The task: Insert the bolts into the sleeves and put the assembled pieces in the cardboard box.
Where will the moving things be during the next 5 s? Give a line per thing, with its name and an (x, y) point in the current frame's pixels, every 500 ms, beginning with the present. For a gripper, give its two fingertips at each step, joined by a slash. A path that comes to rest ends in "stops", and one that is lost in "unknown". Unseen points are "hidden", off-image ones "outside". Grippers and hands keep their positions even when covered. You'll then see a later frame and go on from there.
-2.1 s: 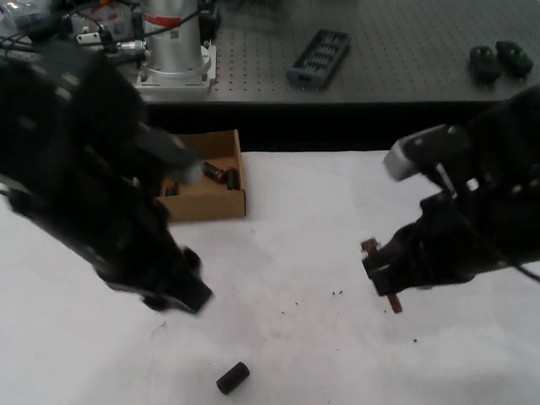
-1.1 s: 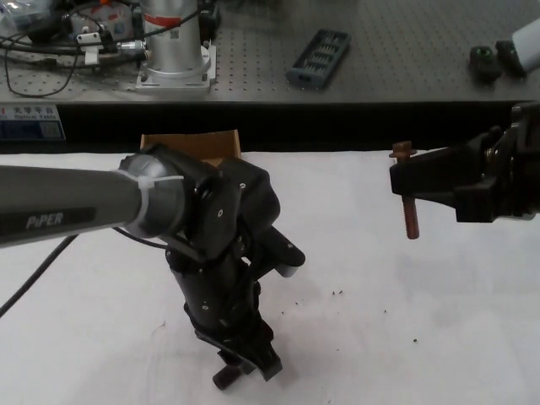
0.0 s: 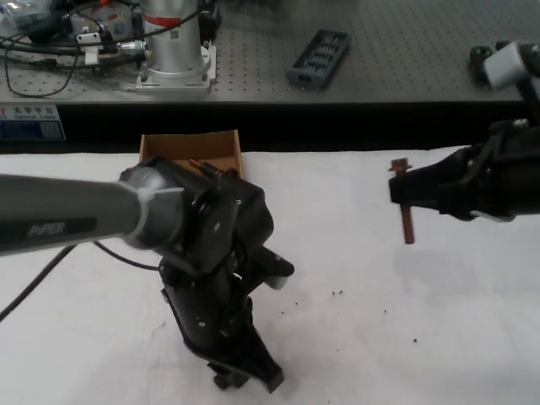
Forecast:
copper-colored bolt: (404, 201) (360, 210) (319, 219) (313, 209) (278, 236) (278, 247) (279, 252) stops
black cylindrical sleeve: (230, 374) (234, 341) (224, 307) (247, 295) (262, 294) (265, 300) (272, 307) (274, 310) (273, 309) (276, 310) (278, 306)
left gripper: (222, 373)/(240, 386) (234, 337)/(244, 346) (232, 294)/(234, 307) (252, 281)/(258, 295) (264, 279)/(273, 294) (268, 284)/(277, 303) (274, 291)/(284, 310) (277, 293)/(287, 312) (276, 292)/(286, 310) (278, 294)/(289, 310) (284, 293)/(291, 306)
right gripper: (394, 185)/(392, 192) (354, 194)/(351, 201) (317, 203)/(314, 210) (312, 193)/(309, 199) (275, 220)/(273, 225) (274, 230)/(272, 235) (274, 235)/(272, 240) stops

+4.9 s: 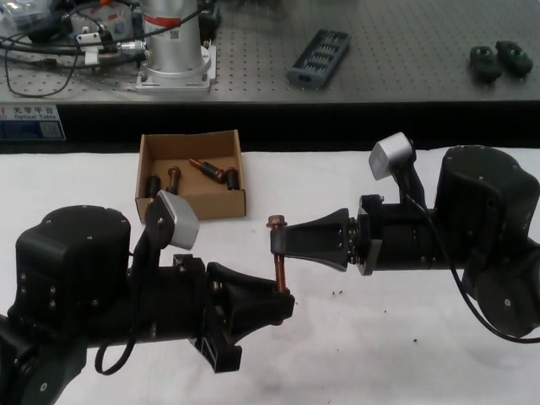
copper-colored bolt: (279, 255) (279, 257) (278, 249) (278, 236) (278, 231) (278, 227) (258, 218) (181, 132) (196, 154) (200, 163) (204, 172)
black cylindrical sleeve: (278, 307) (280, 303) (275, 289) (274, 277) (273, 270) (273, 265) (260, 210) (182, 123) (198, 149) (201, 159) (204, 170)
left gripper: (282, 293)/(290, 307) (290, 293)/(293, 300) (285, 279)/(287, 286) (281, 265)/(285, 275) (280, 257)/(284, 268) (280, 252)/(284, 262) (266, 198)/(271, 211) (191, 111)/(194, 121) (205, 142)/(208, 153) (193, 105)/(197, 116) (182, 68)/(185, 79)
right gripper: (274, 238)/(272, 243) (274, 241)/(272, 246) (276, 233)/(274, 238) (277, 220)/(275, 226) (278, 215)/(275, 221) (278, 211)/(275, 217) (273, 209)/(271, 218) (279, 259)/(278, 266) (271, 248)/(269, 256) (287, 206)/(285, 214) (304, 163)/(301, 173)

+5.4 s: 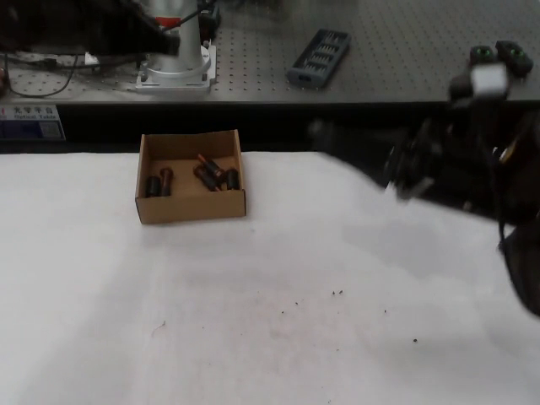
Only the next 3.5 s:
left gripper: (172, 39)/(175, 49) (149, 131)/(162, 160) (125, 223)/(148, 271) (102, 315)/(135, 382) stops
right gripper: (317, 129)/(314, 140) (348, 179)/(349, 210) (380, 230)/(385, 280) (411, 280)/(420, 350) (409, 256)/(424, 311) stops

